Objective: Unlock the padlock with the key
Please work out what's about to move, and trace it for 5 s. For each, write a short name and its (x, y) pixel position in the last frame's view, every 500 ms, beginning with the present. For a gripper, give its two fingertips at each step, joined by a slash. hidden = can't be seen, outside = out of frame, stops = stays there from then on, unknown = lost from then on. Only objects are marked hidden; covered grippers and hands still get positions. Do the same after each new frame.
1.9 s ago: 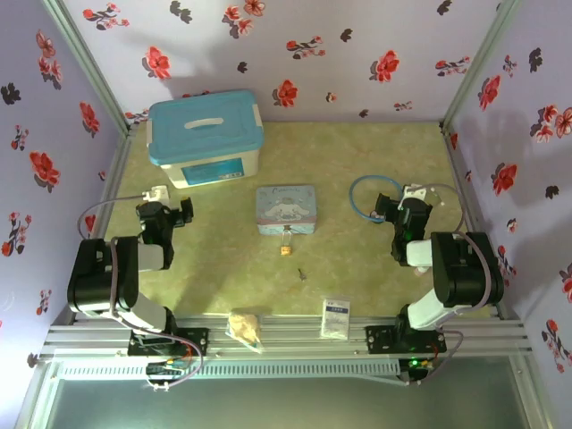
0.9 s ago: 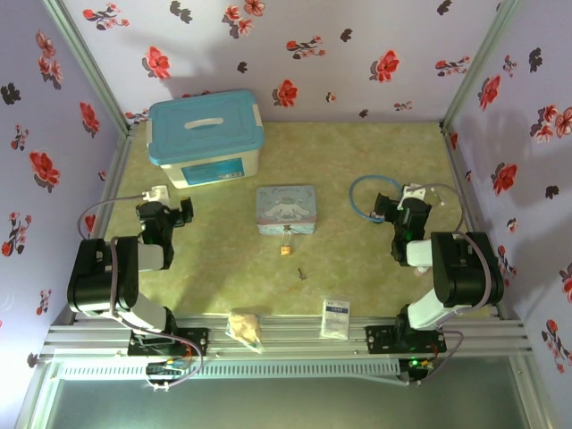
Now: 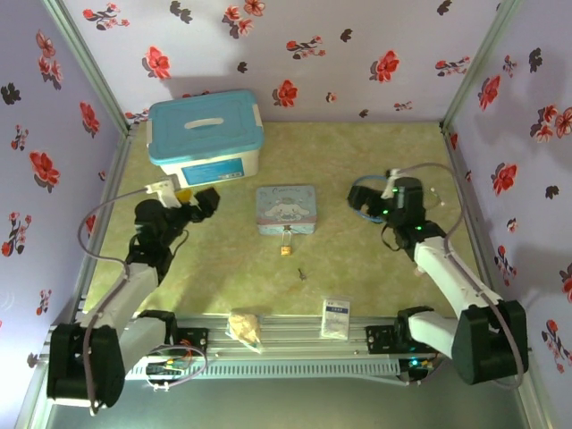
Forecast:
robot's left gripper: (191, 191)/(215, 187) (245, 224)/(266, 226) (256, 241)/(279, 242) (255, 240)/(278, 240) (253, 241)/(277, 241) (257, 247)/(276, 244) (267, 253)/(279, 243) (274, 260)/(280, 245) (278, 255)/(281, 246) (278, 257)/(282, 240) (272, 255)/(273, 238)
robot's right gripper: (354, 190)/(381, 197) (303, 252)/(324, 246) (297, 276)/(310, 272) (302, 278)/(310, 275) (305, 276)/(306, 276) (303, 275)/(304, 275) (298, 266)/(298, 266) (289, 257)/(290, 257) (286, 262)/(287, 262) (280, 255)/(280, 255) (269, 256)/(270, 256)

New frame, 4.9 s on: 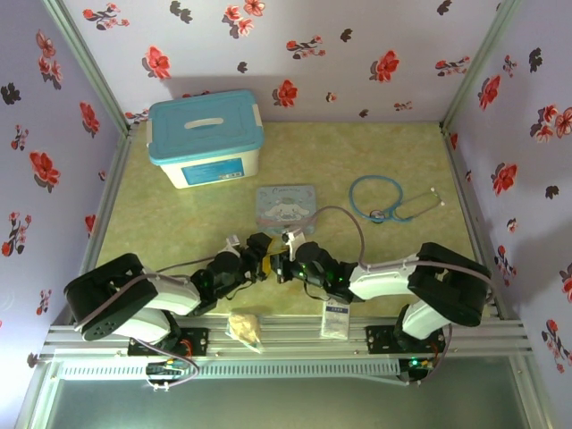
small metal key: hidden hidden hidden hidden hidden (269, 232) (267, 232) (268, 234) (270, 239) (271, 245) (272, 252)
robot's left gripper: (274, 256)/(275, 238) (271, 250)/(271, 237) (272, 247)/(272, 240) (277, 245)/(277, 245) (275, 231)/(275, 231) (270, 224)/(270, 224) (268, 224)/(268, 224) (268, 226)/(268, 226) (259, 229)/(263, 223) (276, 233)/(281, 230) (278, 237)/(284, 235)
robot's right gripper: (270, 256)/(271, 256) (270, 255)/(270, 255) (273, 258)/(273, 258) (276, 258)/(277, 257) (283, 243)/(291, 241) (271, 236)/(274, 234) (267, 236)/(269, 235) (270, 239)/(270, 239) (274, 249)/(274, 249) (276, 252)/(276, 252) (277, 255)/(277, 254)

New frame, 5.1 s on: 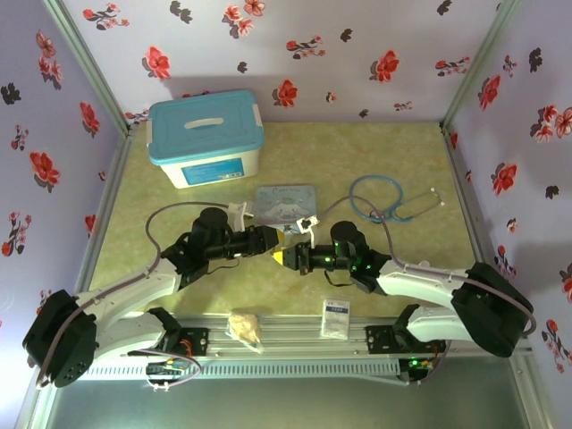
small metal key: (272, 253) (272, 252) (272, 252) (272, 250) (278, 245) (275, 238) (265, 232) (263, 230) (264, 231) (264, 235) (264, 242)
robot's left gripper: (279, 238)/(284, 236) (275, 237)/(283, 234) (277, 238)/(282, 236) (282, 240)/(282, 240) (279, 232)/(279, 232) (272, 228)/(272, 228) (268, 216)/(268, 216) (266, 212)/(266, 212) (266, 212)/(266, 212) (265, 222)/(270, 218) (269, 225)/(270, 225)
robot's right gripper: (277, 255)/(277, 255) (277, 255)/(277, 255) (276, 255)/(276, 255) (276, 253)/(276, 253) (281, 246)/(281, 246) (282, 240)/(287, 239) (267, 237)/(270, 236) (264, 232)/(265, 231) (264, 231)/(264, 231) (268, 237)/(269, 237) (269, 245)/(270, 245)

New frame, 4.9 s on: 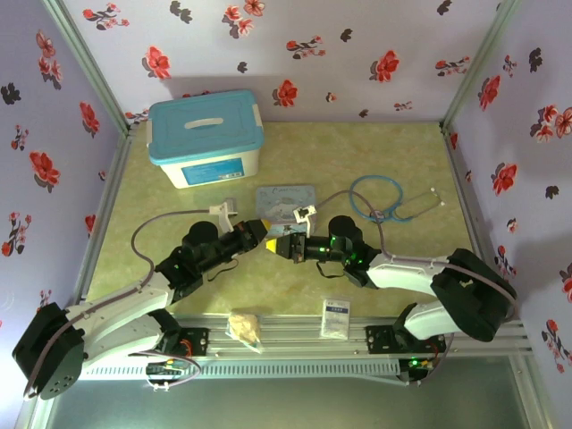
small metal key: (264, 242) (265, 241) (262, 231) (261, 228) (260, 226) (260, 225) (262, 227) (267, 231) (299, 236) (315, 246) (317, 248)
robot's left gripper: (269, 224)/(270, 223) (269, 228)/(269, 228) (263, 211)/(263, 211) (260, 208)/(260, 208) (261, 208)/(261, 208) (260, 208)/(260, 208) (260, 211)/(260, 211) (251, 219)/(261, 211) (265, 230)/(281, 225) (280, 242)/(296, 242) (283, 248)/(295, 250)
robot's right gripper: (269, 244)/(269, 244) (269, 244)/(274, 243) (266, 234)/(268, 234) (263, 227)/(264, 227) (262, 229)/(263, 229) (264, 229)/(264, 229) (265, 230)/(265, 230) (274, 232)/(274, 232) (306, 237)/(307, 237) (321, 249)/(322, 250) (322, 250)/(322, 250)

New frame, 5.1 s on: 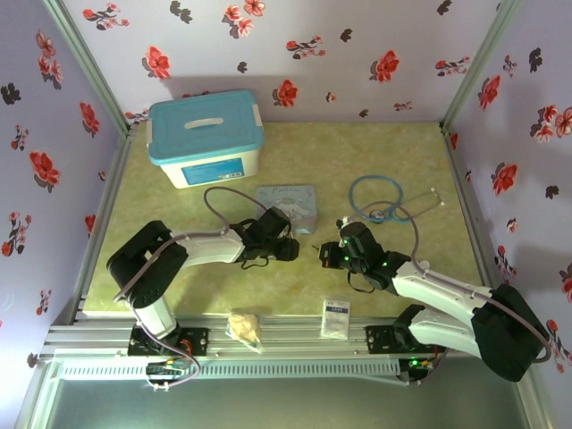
small metal key: (317, 248) (317, 248) (316, 251) (307, 250) (303, 250) (301, 246) (300, 245) (296, 240) stops
brass padlock: (286, 245) (286, 245) (290, 240) (289, 234) (286, 226) (280, 224) (280, 221) (281, 217) stops
light blue cartoon tin box: (286, 209) (286, 209) (288, 208) (286, 205) (282, 200) stops
robot's left gripper: (283, 249)/(295, 250) (288, 247)/(298, 248) (295, 247)/(299, 247) (296, 240)/(299, 239) (297, 234)/(299, 232) (289, 234)/(291, 233) (287, 234)/(290, 232) (289, 229)/(291, 227) stops
robot's right gripper: (322, 250)/(322, 250) (322, 250)/(323, 250) (320, 253)/(320, 253) (312, 252)/(312, 252) (308, 253)/(308, 253) (306, 248)/(306, 249) (305, 247)/(305, 248) (300, 243)/(300, 243) (298, 241)/(298, 241) stops

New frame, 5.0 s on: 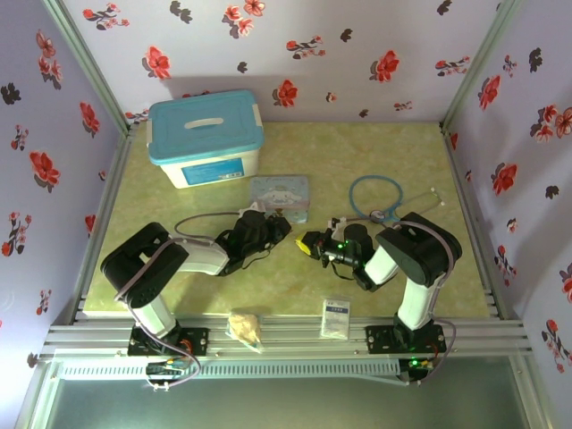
brass padlock: (279, 214) (281, 211) (282, 209) (284, 208) (283, 212) (290, 218) (288, 222) (285, 223) (283, 224) stops
light blue cartoon tin box: (279, 199) (281, 199) (282, 199) (284, 199) (283, 199) (293, 204) (294, 208) stops
robot's left gripper: (289, 226)/(291, 224) (290, 224)/(292, 222) (292, 220)/(294, 219) (297, 219)/(298, 217) (292, 219)/(293, 217) (300, 229)/(301, 227) (298, 231)/(299, 229) (295, 231)/(296, 229) (296, 230)/(297, 228) (295, 234)/(296, 233) (293, 238)/(295, 237)
robot's right gripper: (298, 238)/(298, 239) (299, 235)/(299, 235) (297, 229)/(297, 230) (303, 228)/(303, 228) (297, 227)/(297, 227) (305, 228)/(312, 232) (302, 246)/(311, 241) (295, 249)/(304, 242) (297, 241)/(300, 238) (294, 246)/(296, 245) (292, 251)/(293, 250)

